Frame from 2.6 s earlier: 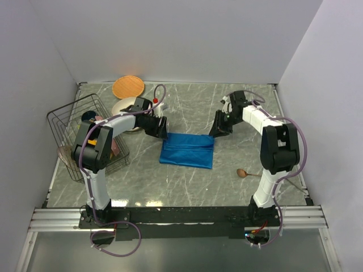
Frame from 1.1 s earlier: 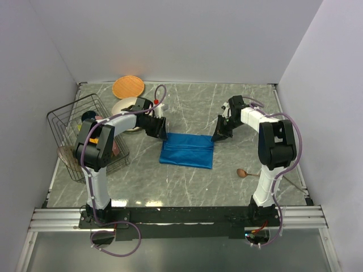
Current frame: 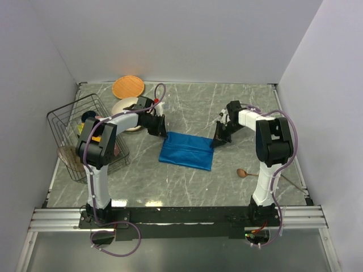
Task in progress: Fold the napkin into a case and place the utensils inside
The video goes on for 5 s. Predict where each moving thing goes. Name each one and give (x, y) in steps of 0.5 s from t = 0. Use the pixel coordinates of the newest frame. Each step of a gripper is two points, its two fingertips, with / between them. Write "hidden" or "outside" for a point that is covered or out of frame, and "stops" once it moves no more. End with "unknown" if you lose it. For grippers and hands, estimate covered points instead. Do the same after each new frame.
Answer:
robot's left gripper: (168, 137)/(168, 137) (162, 137)/(166, 137) (162, 135)/(166, 135) (170, 140)/(173, 141) (185, 127)/(189, 127) (194, 136)/(196, 133) (181, 134)/(182, 131) (197, 126)/(197, 126) (201, 138)/(201, 138) stops
robot's right gripper: (211, 147)/(211, 147) (207, 147)/(207, 147) (205, 140)/(205, 140) (204, 142)/(204, 142) (204, 143)/(204, 143) (204, 144)/(204, 144) (204, 144)/(204, 144) (204, 144)/(204, 144) (204, 144)/(204, 144) (207, 138)/(208, 139) (203, 142)/(203, 142)

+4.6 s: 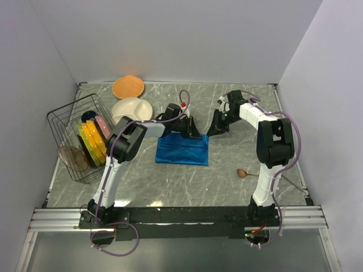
robot's left gripper: (201, 138)/(201, 138) (201, 138)/(201, 138) (186, 128)/(191, 131) (184, 160)/(184, 168) (188, 162)/(188, 166) (190, 156)/(190, 156) (189, 155)/(189, 161) (188, 162)/(188, 163) (191, 155)/(191, 155) (190, 143)/(190, 143) (189, 140)/(189, 140)
robot's right gripper: (207, 135)/(208, 136) (203, 146)/(203, 146) stops

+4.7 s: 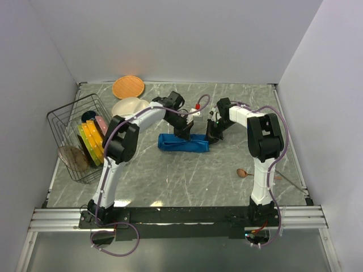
blue napkin: (183, 143) (183, 142) (183, 146) (183, 159) (184, 160) (184, 160) (184, 160) (184, 160) (184, 160) (183, 159) (183, 157)
robot's left gripper: (190, 141)/(190, 141) (188, 140)/(188, 140) (188, 142)/(188, 142) (189, 158)/(189, 158) (189, 157)/(189, 157) (188, 157)/(188, 157) (188, 157)/(188, 157) (188, 156)/(188, 156) (188, 156)/(188, 156) (188, 155)/(188, 155) (184, 144)/(185, 145)
robot's right gripper: (204, 146)/(204, 146) (204, 146)/(204, 146) (209, 142)/(212, 143) (212, 131)/(217, 133) (200, 150)/(208, 154) (199, 146)/(206, 148) (201, 143)/(207, 140) (196, 149)/(200, 141) (197, 156)/(198, 150) (199, 154)/(199, 154) (199, 154)/(199, 154)

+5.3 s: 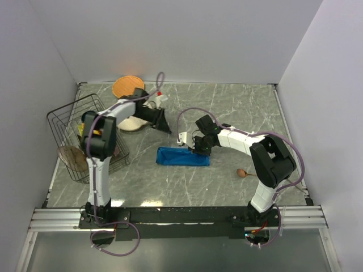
blue napkin: (183, 157) (183, 156) (183, 156) (183, 154) (183, 153) (183, 152) (183, 151) stops
robot's left gripper: (170, 132)/(172, 133) (164, 139)/(165, 142) (169, 152)/(171, 154) (171, 147)/(172, 148) (171, 147)/(172, 148) (171, 146)/(173, 146) (180, 159)/(182, 160) (177, 159)/(178, 158) (171, 150)/(173, 149) (170, 150)/(172, 149) (186, 147)/(186, 147)
robot's right gripper: (199, 154)/(199, 154) (199, 152)/(199, 152) (198, 151)/(198, 151) (197, 150)/(199, 146) (191, 142)/(194, 142) (193, 157)/(194, 158) (193, 156)/(193, 156) stops

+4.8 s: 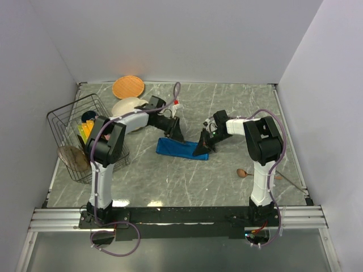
blue napkin: (182, 149) (182, 149) (182, 150) (182, 150) (181, 153) (180, 158) stops
robot's left gripper: (184, 142)/(185, 142) (183, 151)/(183, 151) (182, 151)/(182, 151) (182, 151)/(182, 151) (182, 153)/(182, 153) (180, 160)/(180, 160) (181, 146)/(183, 151) (187, 151)/(187, 158) (186, 154)/(186, 161) (186, 153)/(186, 161) (191, 147)/(191, 157)
robot's right gripper: (194, 155)/(194, 155) (190, 153)/(192, 154) (185, 159)/(189, 162) (189, 156)/(194, 159) (193, 135)/(199, 137) (190, 148)/(195, 150) (198, 143)/(205, 145) (196, 148)/(205, 151) (196, 149)/(204, 153) stops

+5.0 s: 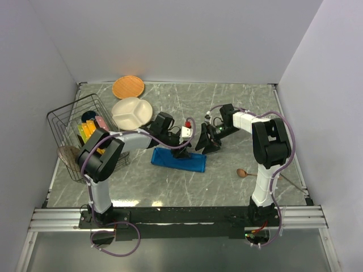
robot's left gripper: (191, 147)/(191, 157) (195, 150)/(193, 159) (197, 153)/(195, 161) (196, 158)/(196, 160) (196, 157)/(195, 160) (199, 155)/(197, 162) (200, 154)/(199, 161) (200, 159)/(199, 160) (200, 162)/(200, 162) (199, 163)/(199, 163) (196, 160)/(196, 160)
robot's right gripper: (196, 149)/(202, 153) (195, 150)/(201, 154) (194, 152)/(200, 156) (195, 150)/(200, 155) (198, 149)/(203, 153) (198, 151)/(204, 156) (197, 151)/(203, 157) (198, 150)/(203, 156) (200, 152)/(203, 153) (201, 158)/(203, 158) (202, 158)/(203, 159)

